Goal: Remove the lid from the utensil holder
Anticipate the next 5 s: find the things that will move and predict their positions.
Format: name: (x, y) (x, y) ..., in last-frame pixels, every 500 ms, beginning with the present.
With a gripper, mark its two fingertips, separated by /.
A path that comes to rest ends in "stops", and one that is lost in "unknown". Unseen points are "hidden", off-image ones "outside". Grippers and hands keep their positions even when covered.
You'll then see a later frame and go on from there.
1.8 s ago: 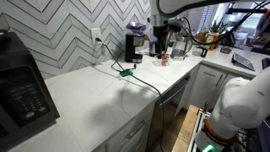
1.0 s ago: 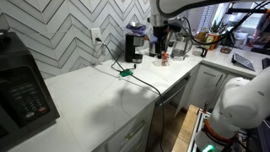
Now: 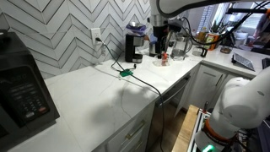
gripper: (163, 51)/(160, 58) (163, 51)/(160, 58) (163, 51)/(160, 58) (163, 51)/(160, 58) (163, 51)/(160, 58) (164, 47)/(159, 53) (168, 38)/(159, 40) (169, 27)/(160, 31) (176, 26)/(170, 31) (177, 25)/(170, 30) (179, 27)/(175, 32)

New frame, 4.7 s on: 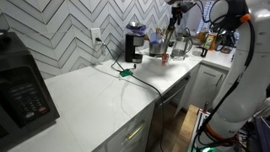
translucent blue plastic lid: (157, 41) (157, 41) (157, 41) (157, 41) (157, 41) (157, 41) (157, 41) (159, 38) (161, 35) (164, 32) (172, 28)
gripper: (179, 25)/(173, 30) (177, 29)/(173, 33) (172, 29)/(168, 33) (168, 27)/(165, 32) (161, 29)/(160, 33) (160, 31)/(157, 36) (161, 32)/(157, 36) (159, 36)/(157, 38) (159, 33)/(159, 34) (165, 30)/(164, 30) (178, 26)/(178, 26)

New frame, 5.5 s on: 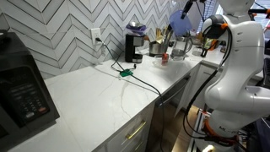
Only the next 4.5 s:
translucent blue plastic lid: (181, 23) (177, 19) (166, 16) (149, 16) (138, 28) (132, 48) (130, 61) (116, 69) (105, 77) (104, 84)
gripper: (182, 19)/(182, 19) (177, 14)/(177, 14) (169, 13)/(169, 13) (145, 10)/(146, 10) (142, 13)/(143, 13) (129, 38)/(130, 38) (128, 59)/(129, 59) (116, 64)/(116, 64) (105, 73)/(105, 73) (105, 81)/(105, 81)

